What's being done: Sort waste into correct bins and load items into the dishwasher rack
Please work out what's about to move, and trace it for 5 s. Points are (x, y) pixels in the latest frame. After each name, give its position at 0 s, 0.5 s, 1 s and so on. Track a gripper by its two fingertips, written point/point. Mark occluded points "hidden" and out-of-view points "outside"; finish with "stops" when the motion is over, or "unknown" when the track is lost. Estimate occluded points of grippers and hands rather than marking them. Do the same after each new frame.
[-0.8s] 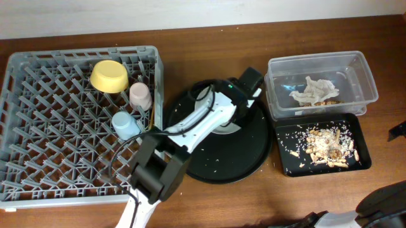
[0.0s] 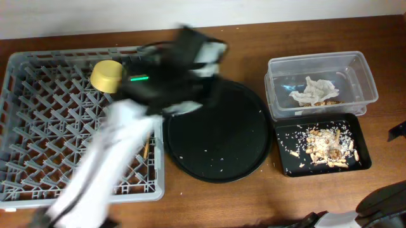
white plate: (182, 87) (140, 113) (138, 113) (151, 128) stops
robot's left gripper: (218, 89)/(218, 89) (133, 111)/(133, 111) (132, 112)/(132, 112) (121, 110)/(130, 106) (81, 126)/(109, 111) (80, 125)/(108, 111) (80, 125)/(109, 111) (80, 126)/(108, 111) (104, 154)/(137, 151) (105, 147)/(139, 147) (104, 147)/(139, 147)
robot's right gripper: (390, 140)/outside (390, 140)/outside (390, 140)/outside (390, 140)/outside (389, 140)/outside (333, 166)/(380, 164) (277, 134)/(311, 125) (271, 141)/(303, 132) stops

